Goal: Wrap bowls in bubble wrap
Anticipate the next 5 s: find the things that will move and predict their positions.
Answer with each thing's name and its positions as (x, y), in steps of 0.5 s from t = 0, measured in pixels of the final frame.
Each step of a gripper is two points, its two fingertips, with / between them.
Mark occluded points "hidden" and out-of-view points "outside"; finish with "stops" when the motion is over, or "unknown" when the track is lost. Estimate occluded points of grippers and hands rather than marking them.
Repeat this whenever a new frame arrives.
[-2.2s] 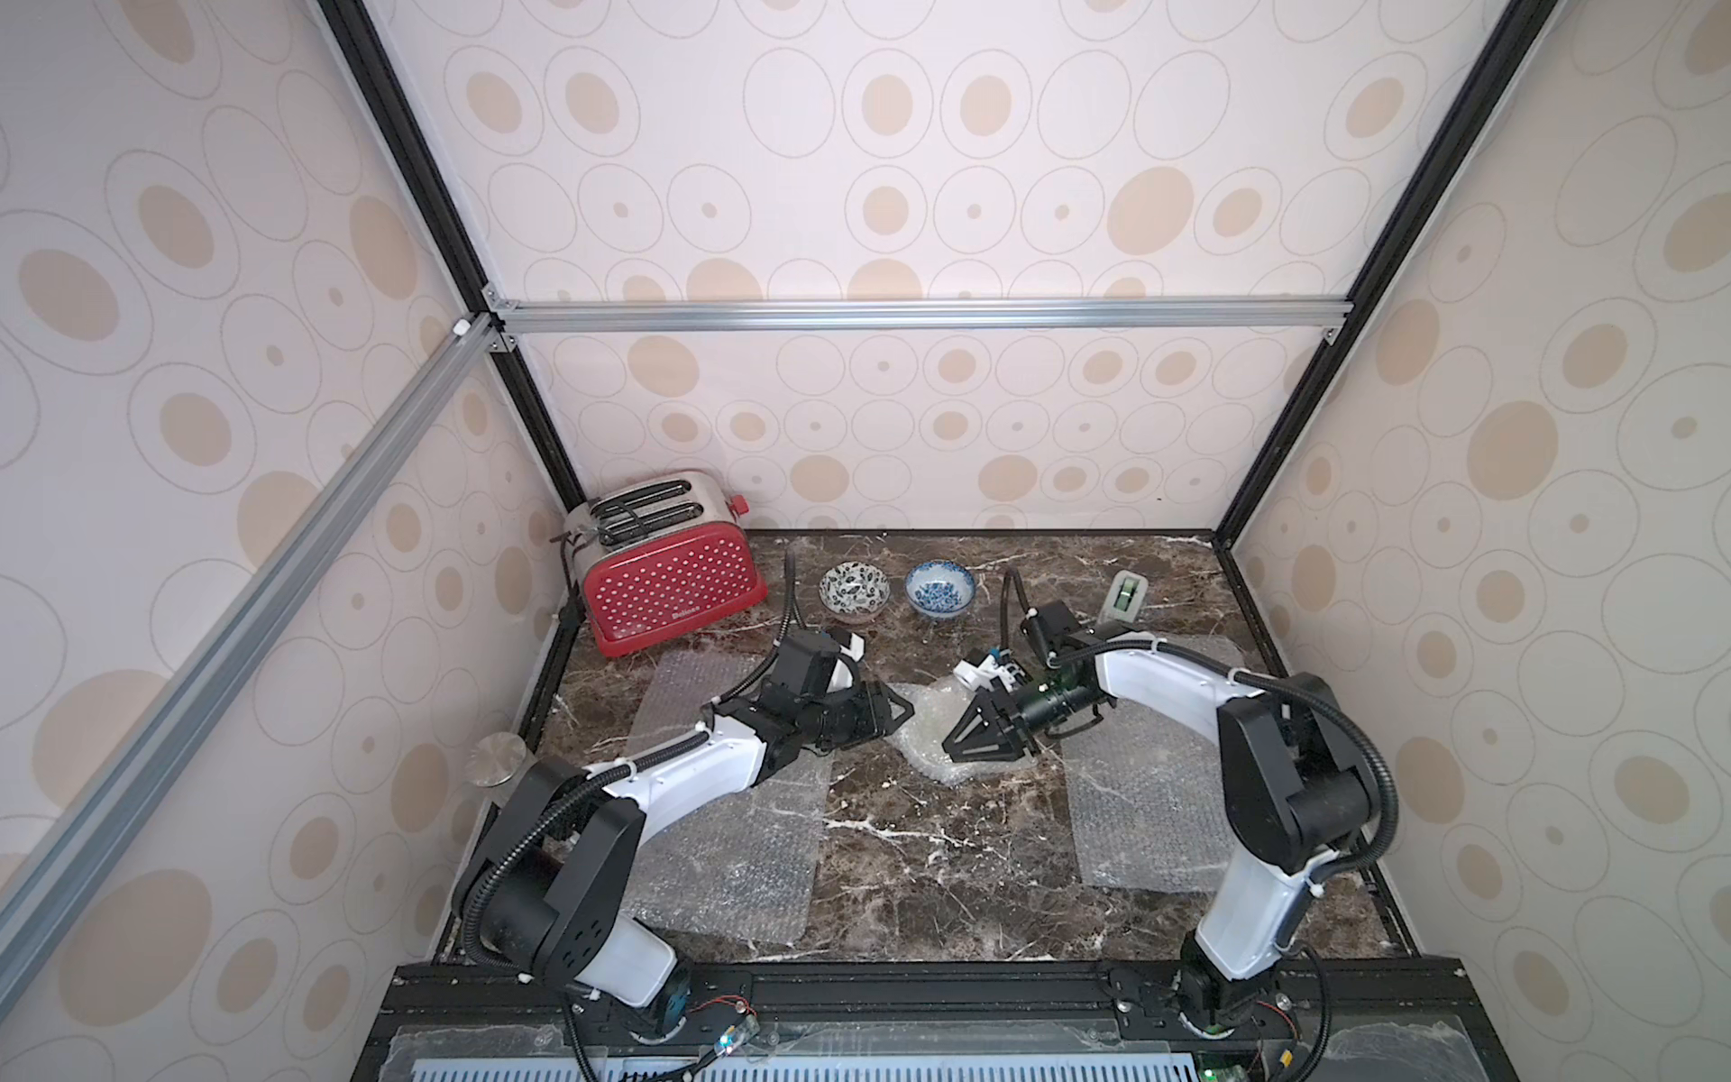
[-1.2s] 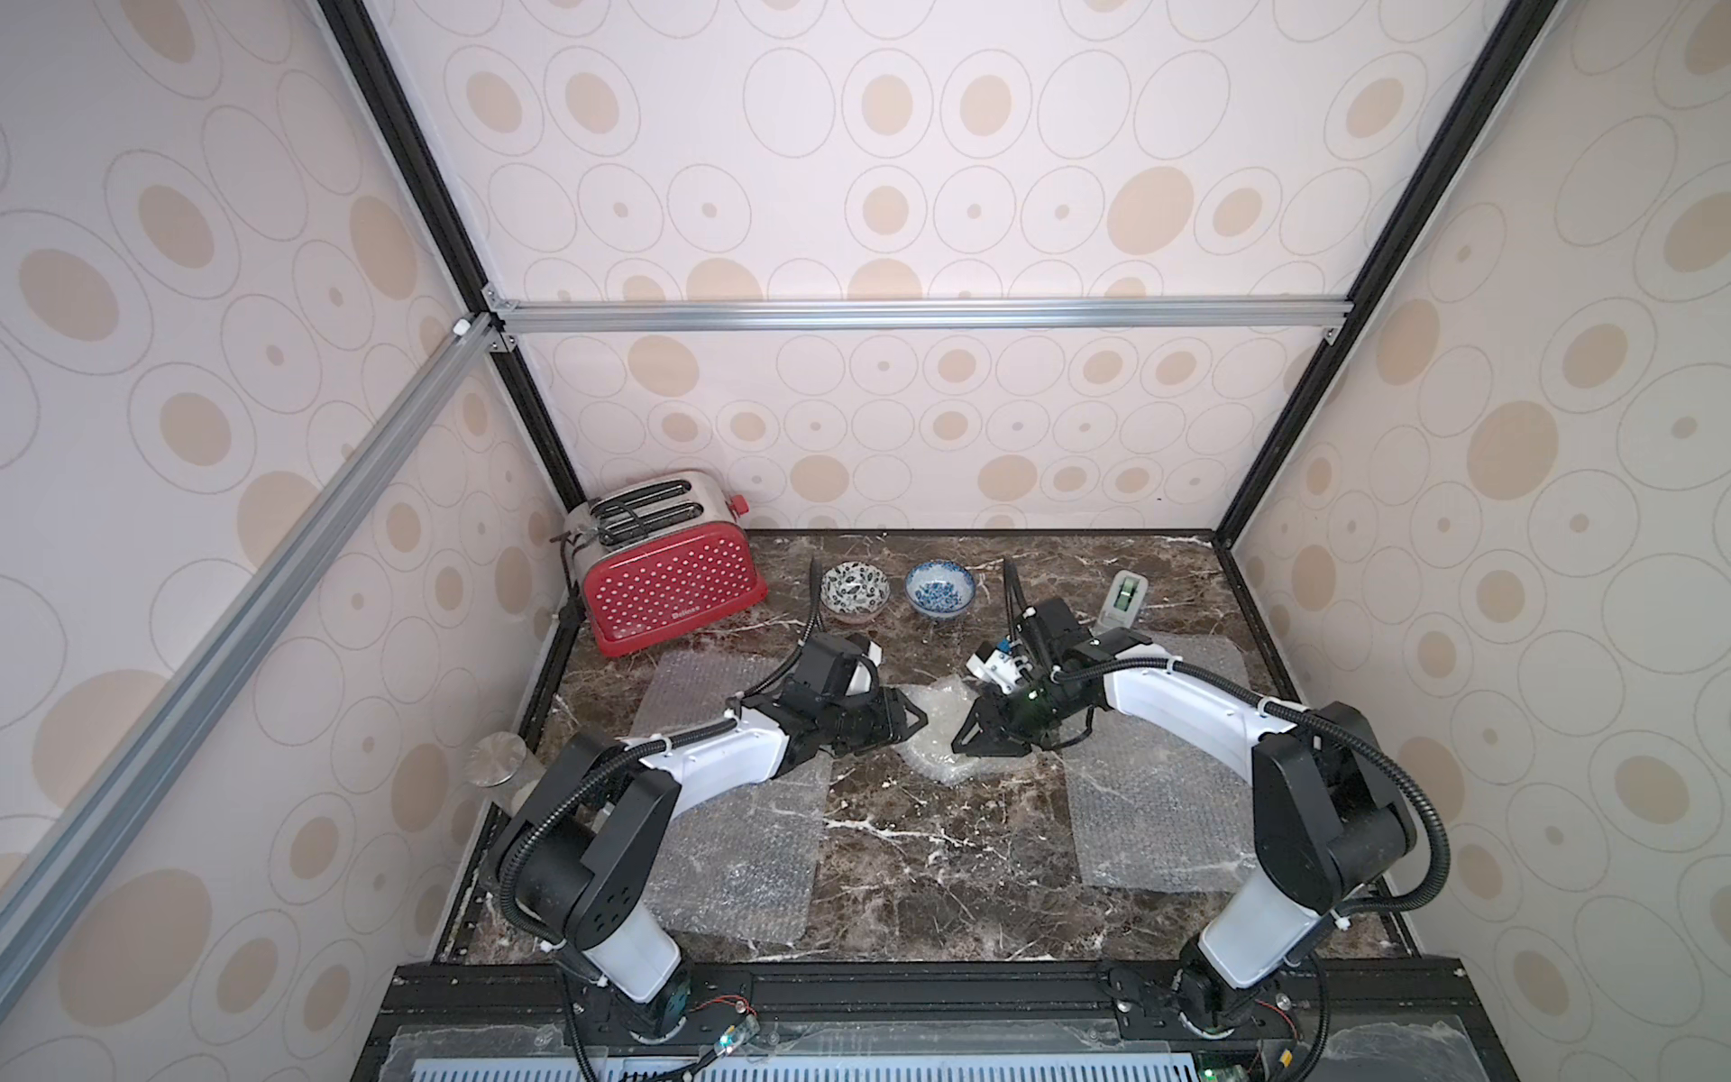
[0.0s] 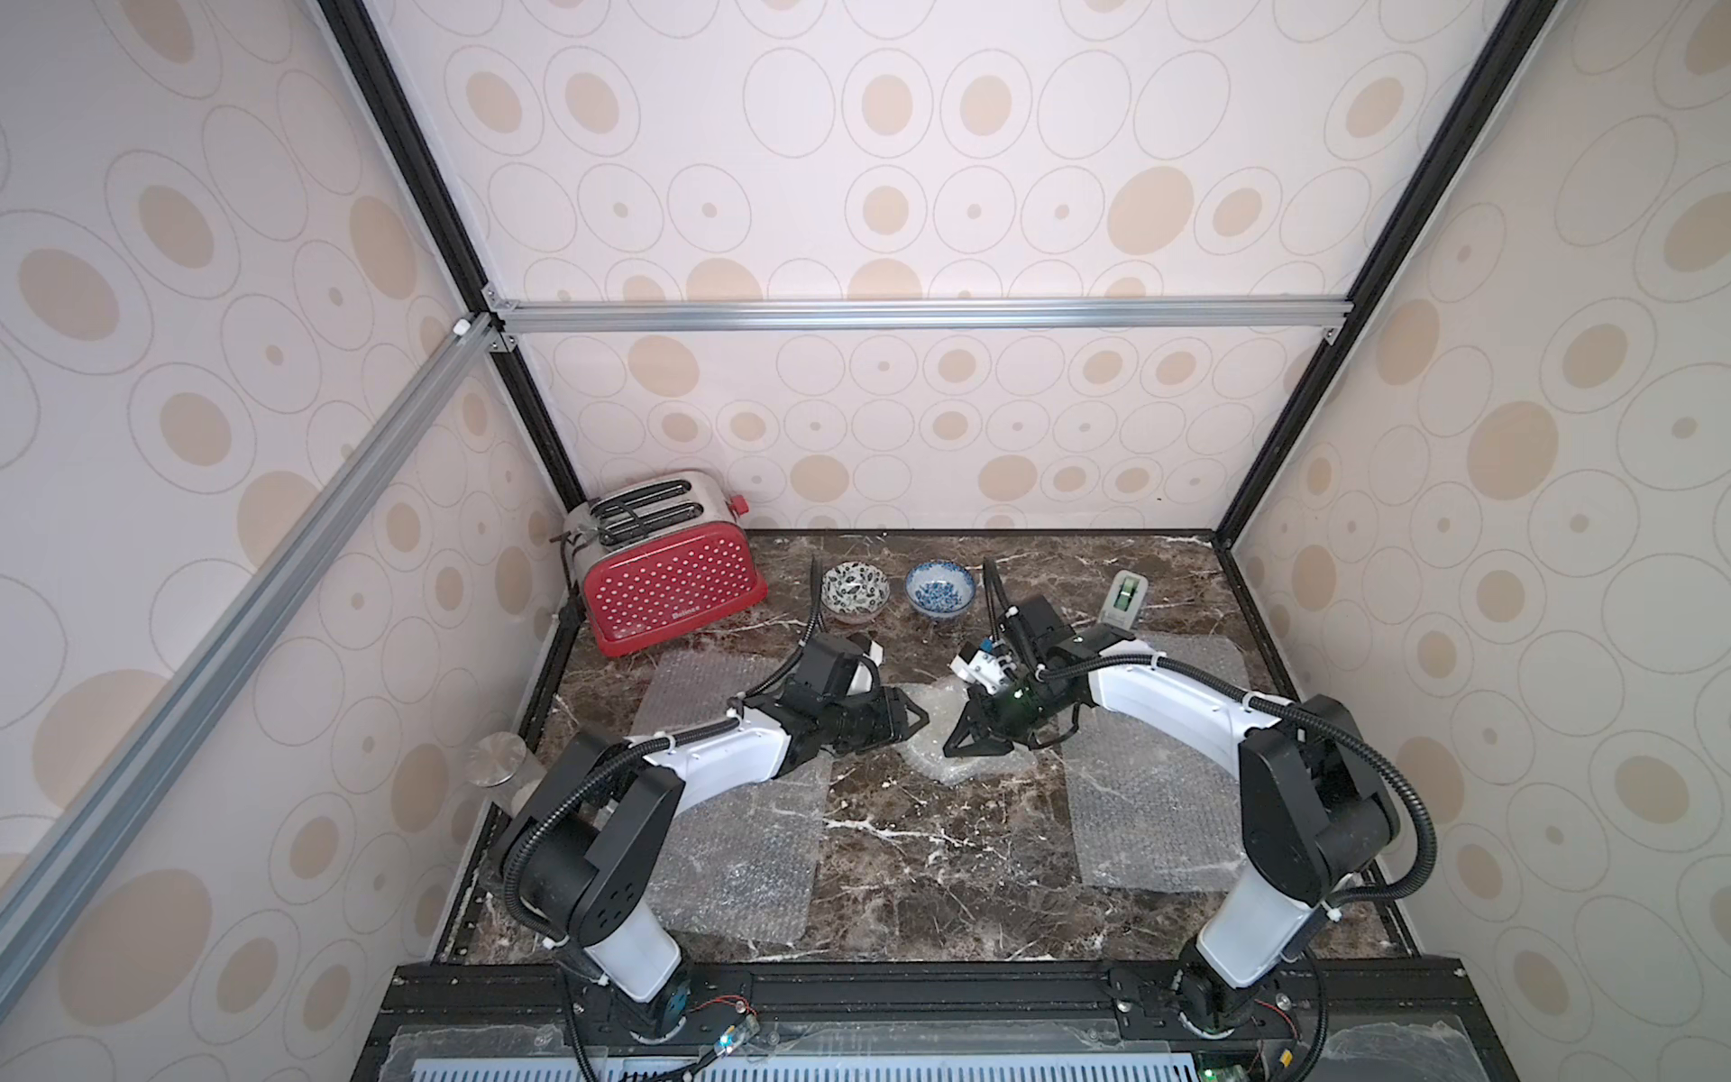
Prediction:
left gripper: (928, 720)/(925, 711) (928, 722)/(925, 714) (930, 714)/(928, 706) (938, 704)/(933, 694) (961, 707)/(957, 696) (970, 719)/(970, 707) (963, 731)/(967, 719) stops
right gripper: (941, 749)/(952, 757) (960, 747)/(968, 755) (971, 760)/(979, 766) (971, 758)/(979, 766) (971, 757)/(979, 766) (972, 757)/(980, 765) (973, 757)/(981, 764) (974, 757)/(982, 763) (976, 755)/(985, 763) (983, 750)/(991, 758) (974, 741)/(982, 749)

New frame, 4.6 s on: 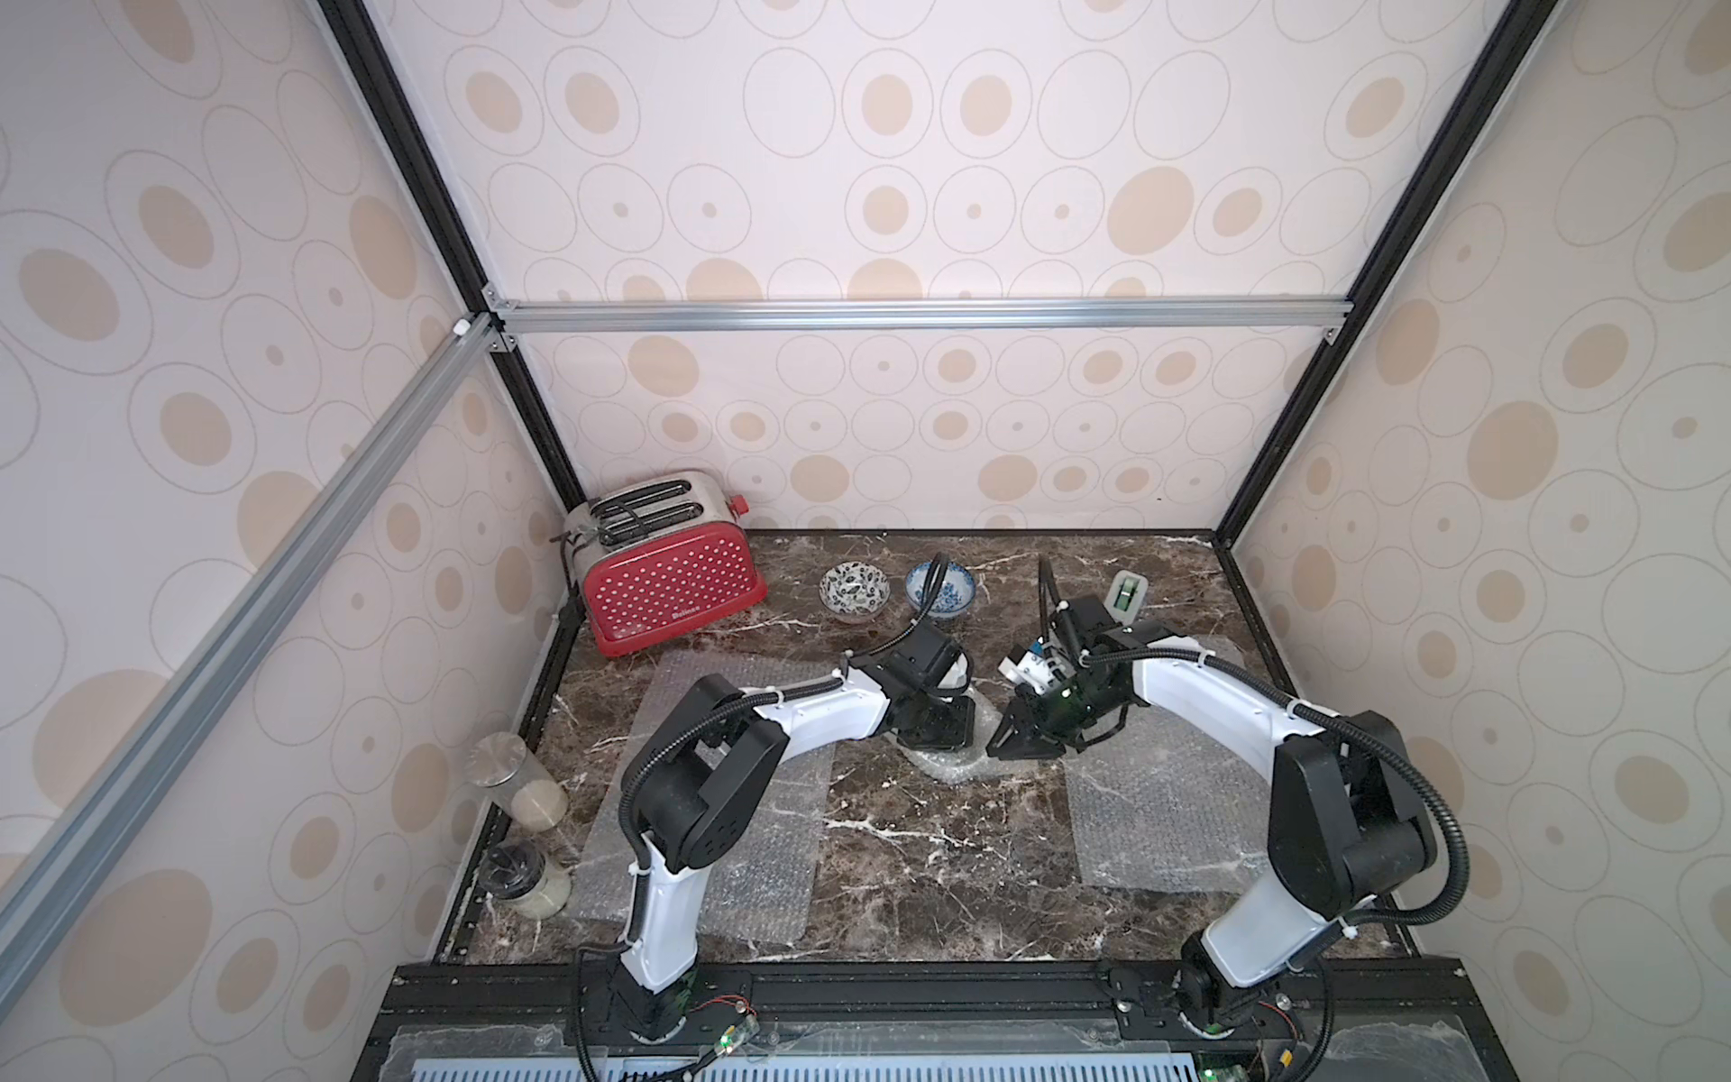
left gripper: (963, 749)/(971, 736) (960, 733)/(971, 722) (909, 709)/(917, 690) (909, 714)/(917, 695) (911, 716)/(919, 697) (909, 714)/(917, 695) (916, 717)/(924, 700) (921, 718)/(929, 702) (922, 716)/(930, 700) (922, 714)/(930, 698) (909, 717)/(912, 703)
right gripper: (984, 749)/(993, 757) (971, 738)/(979, 747) (963, 757)/(971, 766) (963, 749)/(971, 757) (949, 668)/(960, 675) (947, 720)/(957, 725) (938, 735)/(949, 740) (944, 715)/(955, 722) (951, 714)/(962, 720) (955, 736)/(966, 738) (939, 690)/(949, 695)

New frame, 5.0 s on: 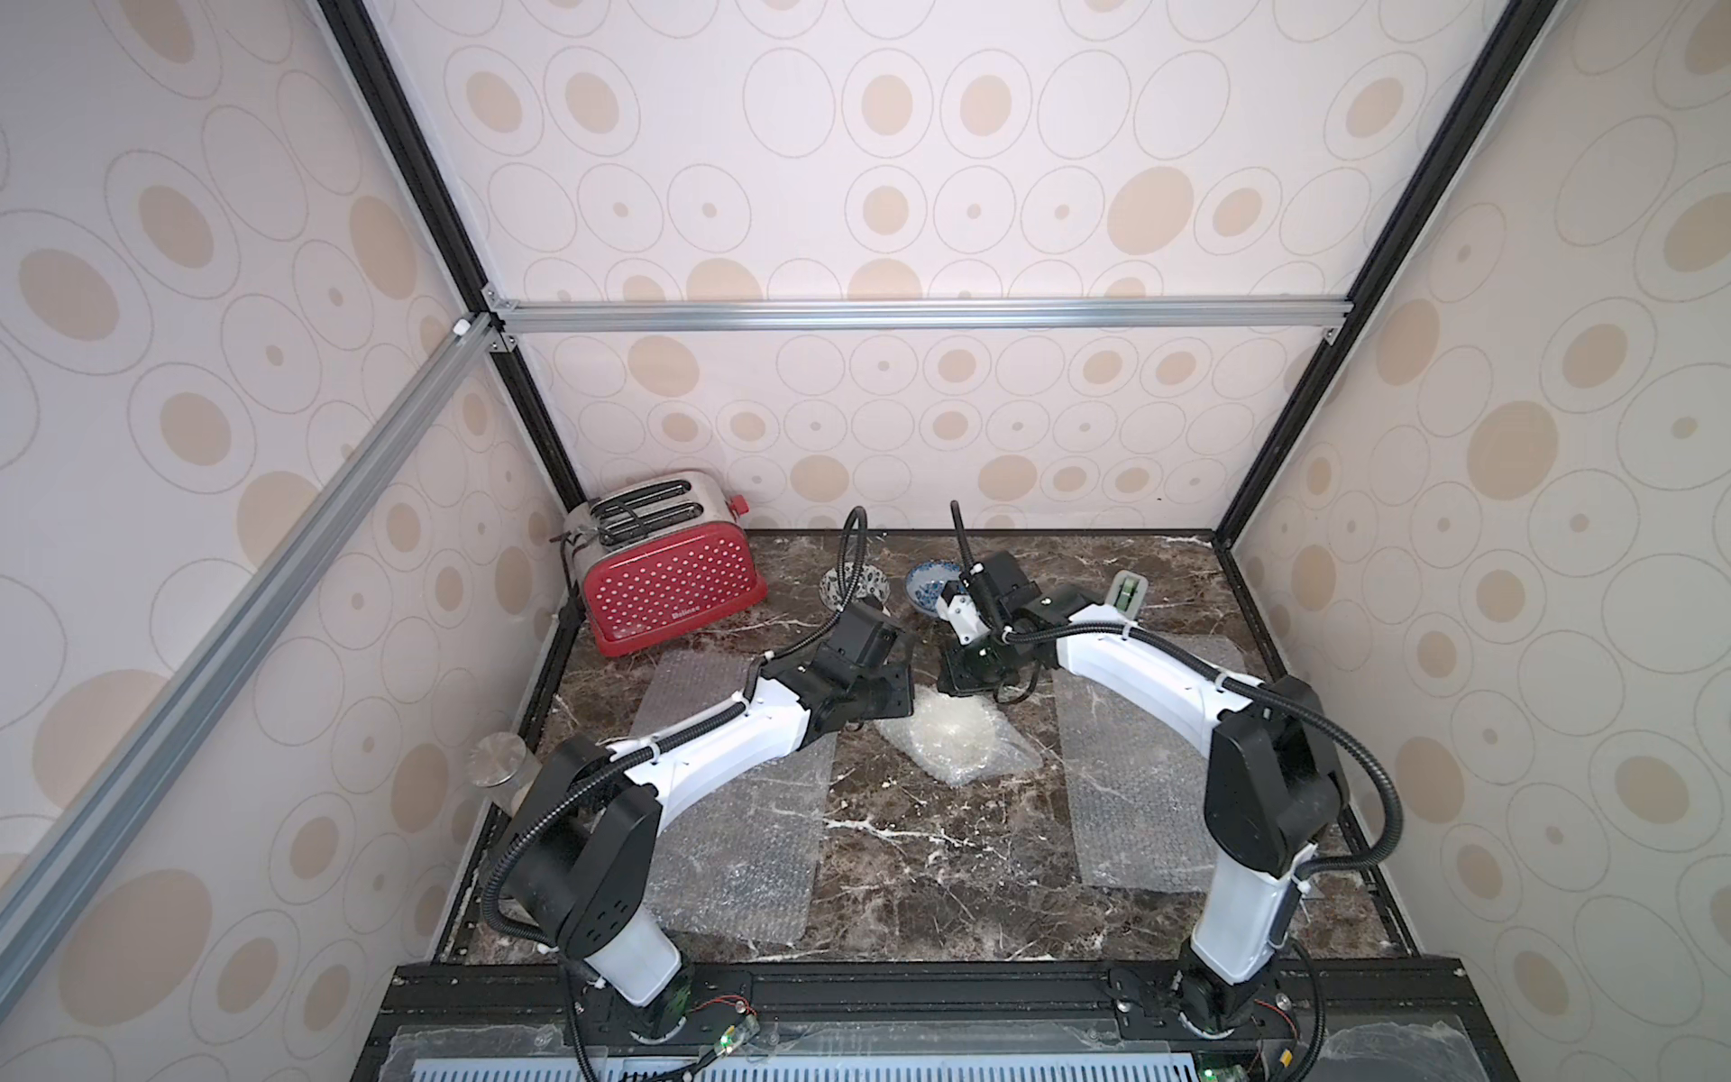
right gripper: (939, 690)/(949, 695) (942, 727)/(953, 731) (946, 725)/(956, 729) (987, 680)/(997, 686) (1095, 627)/(1104, 637) (1119, 597)/(1127, 608) stops

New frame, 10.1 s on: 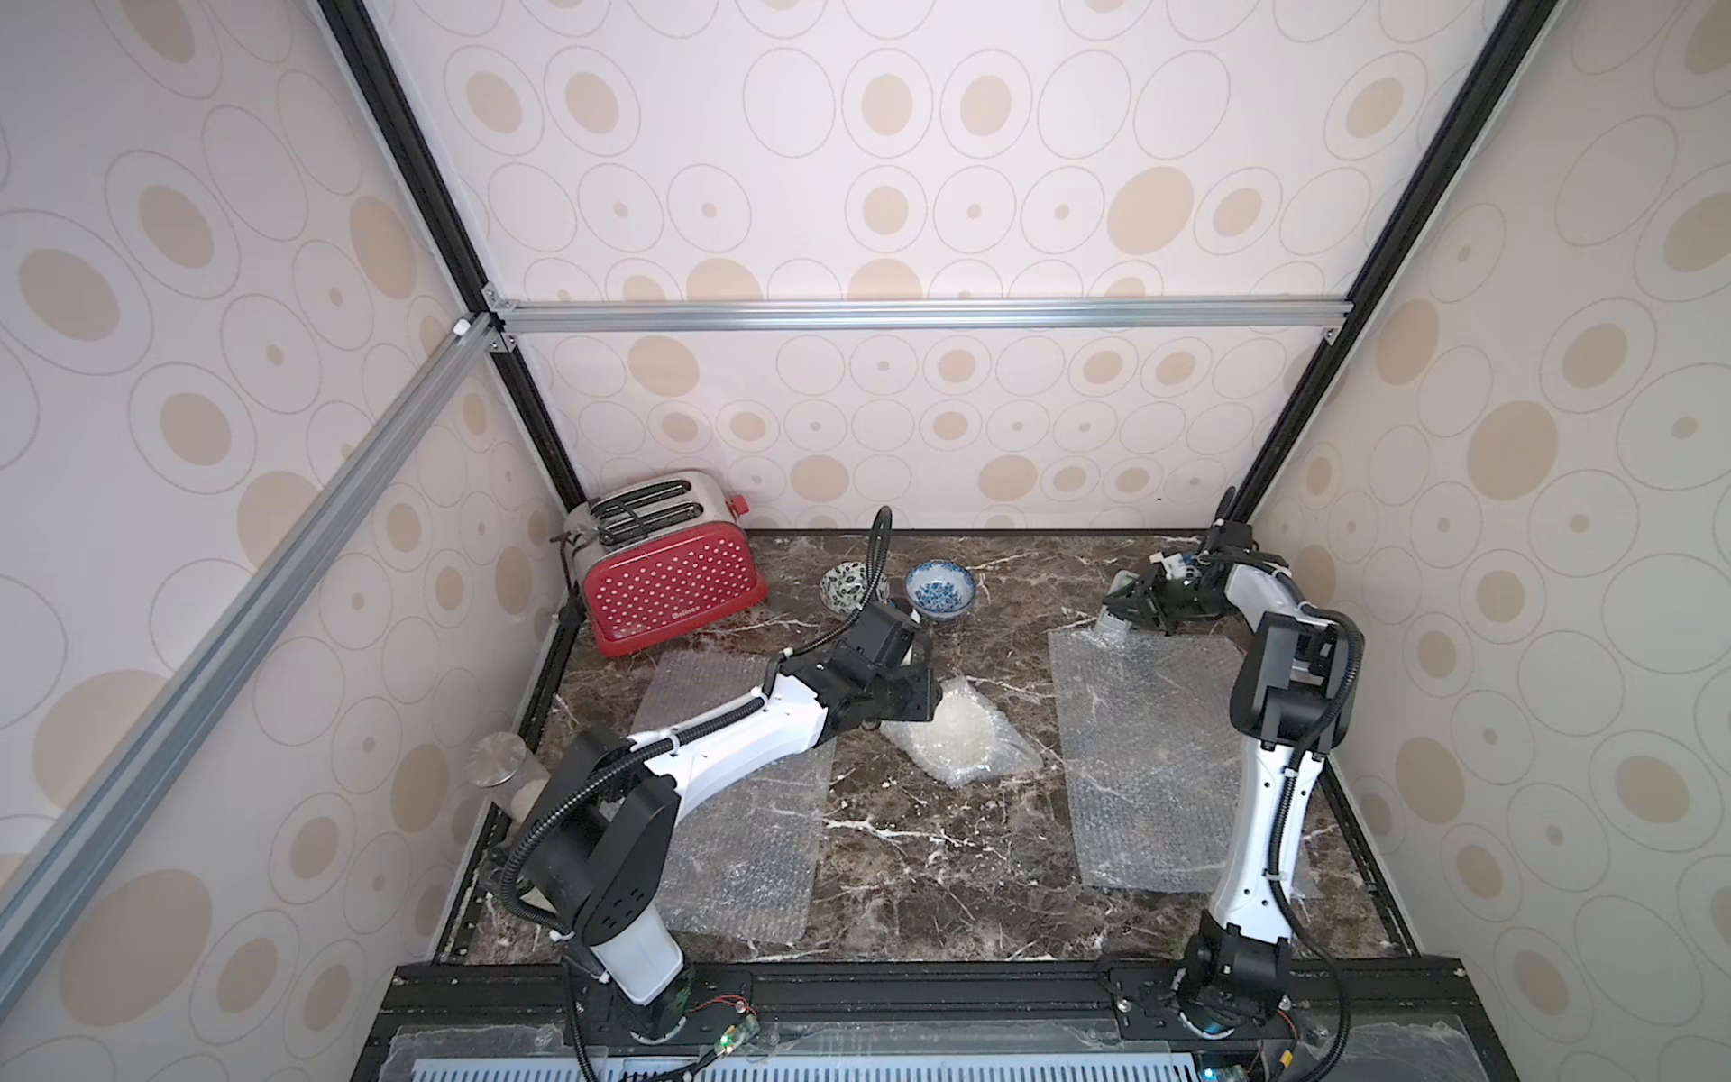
left gripper: (928, 720)/(939, 698) (909, 712)/(918, 690) (889, 704)/(898, 682) (863, 685)/(871, 665) (831, 660)/(839, 640) stops
right gripper: (1104, 601)/(1114, 614) (1109, 613)/(1120, 625) (1115, 625)/(1126, 637) (1119, 606)/(1129, 617) (1122, 565)/(1130, 576) (1122, 560)/(1132, 571) (1122, 565)/(1133, 575) (1122, 565)/(1133, 576) (1119, 565)/(1130, 576) (1111, 566)/(1123, 577) (1100, 568)/(1113, 579)

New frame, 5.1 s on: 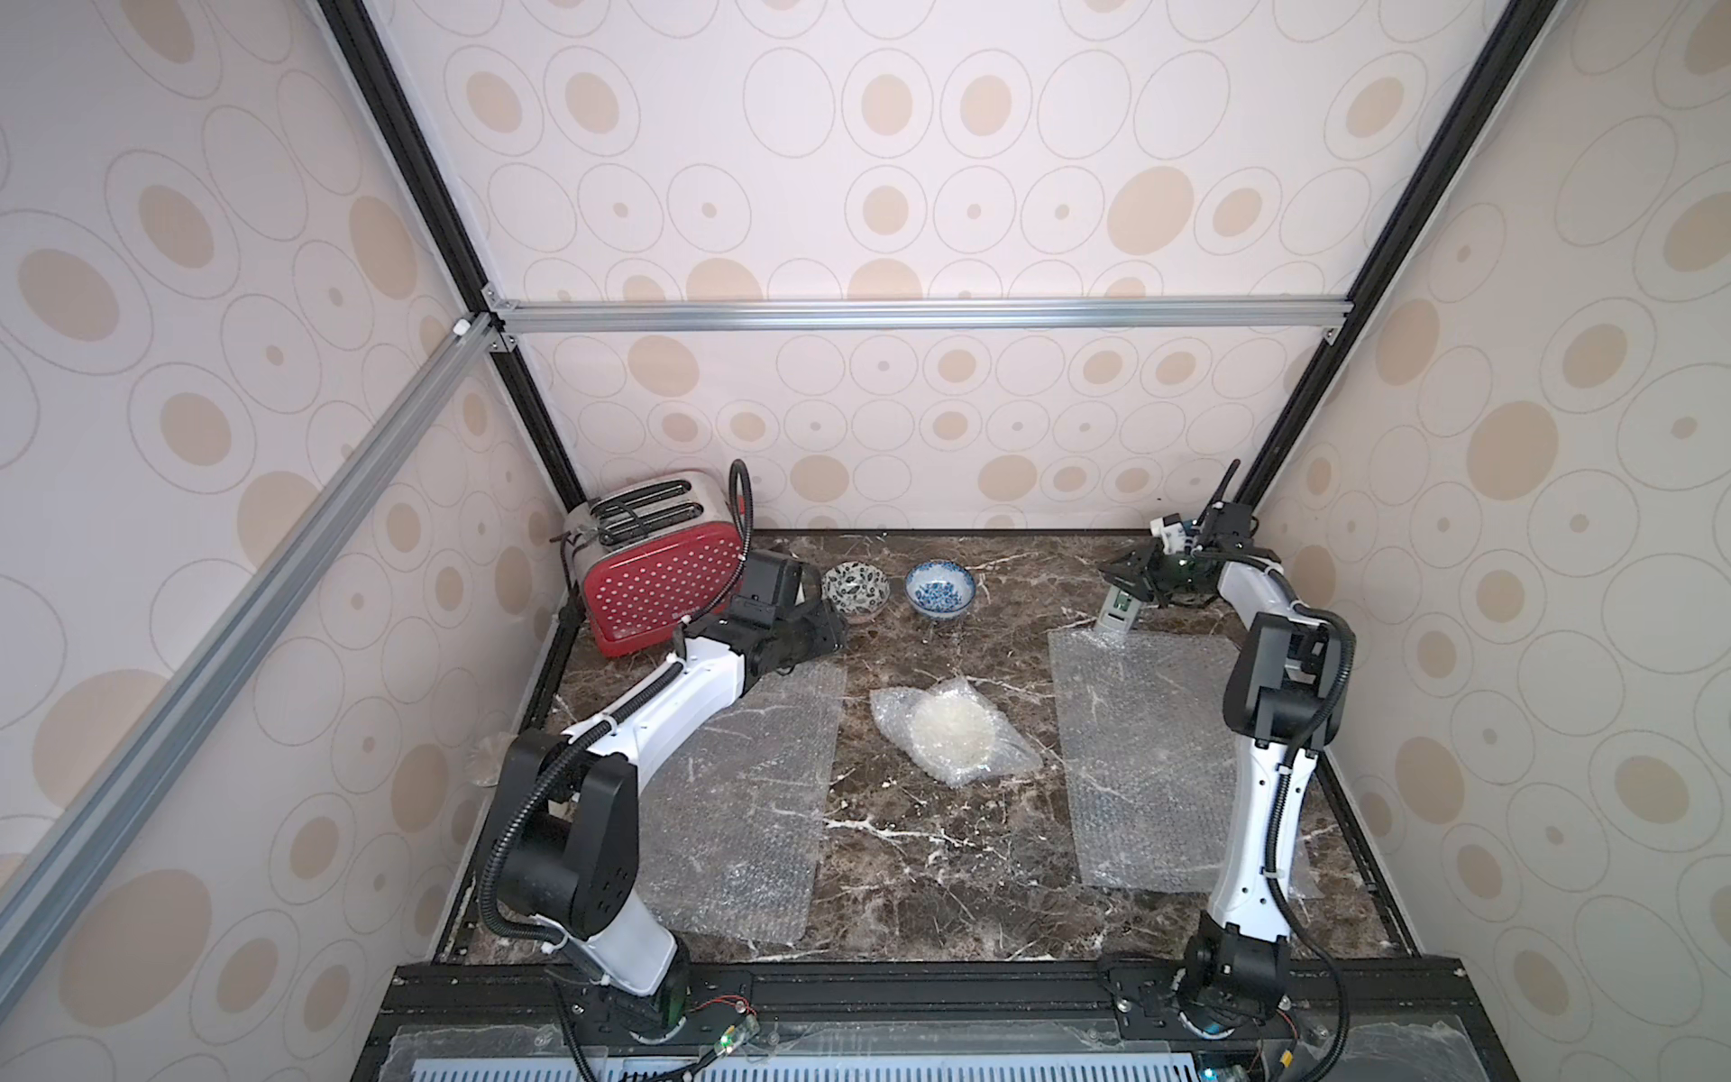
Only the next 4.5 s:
bubble-wrapped cream bowl: (955, 733) (955, 733) (955, 733) (955, 733) (955, 733) (955, 733) (955, 733) (953, 730) (969, 709) (1017, 671)
left gripper: (836, 649)/(844, 630) (836, 649)/(844, 630) (833, 648)/(841, 629) (832, 649)/(840, 630) (837, 662)/(846, 641) (886, 724)/(888, 700) (892, 738)/(892, 719) (885, 740)/(886, 722) stops
right gripper: (1098, 568)/(1112, 579) (1124, 564)/(1135, 575) (1152, 569)/(1161, 582) (1151, 596)/(1161, 609) (1110, 616)/(1123, 630) (1027, 656)/(1045, 670) (979, 696)/(1000, 704) (963, 718)/(984, 720) (989, 703)/(1010, 704) (1033, 668)/(1052, 674)

